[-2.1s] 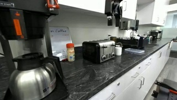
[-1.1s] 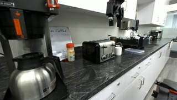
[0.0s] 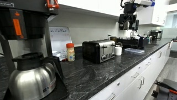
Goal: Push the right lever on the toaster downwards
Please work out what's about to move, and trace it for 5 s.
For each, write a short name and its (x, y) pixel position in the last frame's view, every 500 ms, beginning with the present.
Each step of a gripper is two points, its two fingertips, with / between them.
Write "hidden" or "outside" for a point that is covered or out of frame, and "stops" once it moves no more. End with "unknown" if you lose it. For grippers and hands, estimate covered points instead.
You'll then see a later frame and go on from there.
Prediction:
gripper: (130, 29)/(122, 30) (128, 34)/(122, 34) (123, 38)/(122, 38) (120, 40)/(120, 40) (120, 41)/(120, 41) (118, 40)/(118, 40) (117, 40)/(117, 40) (116, 42)/(116, 42) (116, 44)/(116, 44) stops

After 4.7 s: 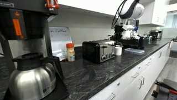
black toaster lever: (113, 45) (113, 46) (113, 47) (113, 48) (113, 50) (113, 50) (113, 51) (113, 51) (113, 51) (113, 49) (113, 47)
gripper: (115, 45)/(115, 45) (115, 46)/(115, 46) (115, 47)/(115, 47) (115, 48)/(115, 48) (115, 49)/(115, 49) (115, 50)/(115, 50) (115, 50)/(115, 50) (115, 50)/(115, 50) (115, 50)/(115, 50) (115, 49)/(115, 49) (114, 42)/(114, 42)

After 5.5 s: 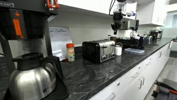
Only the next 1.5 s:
gripper: (115, 35)/(115, 35) (120, 29)/(119, 29) (122, 27)/(120, 27) (124, 25)/(119, 25)

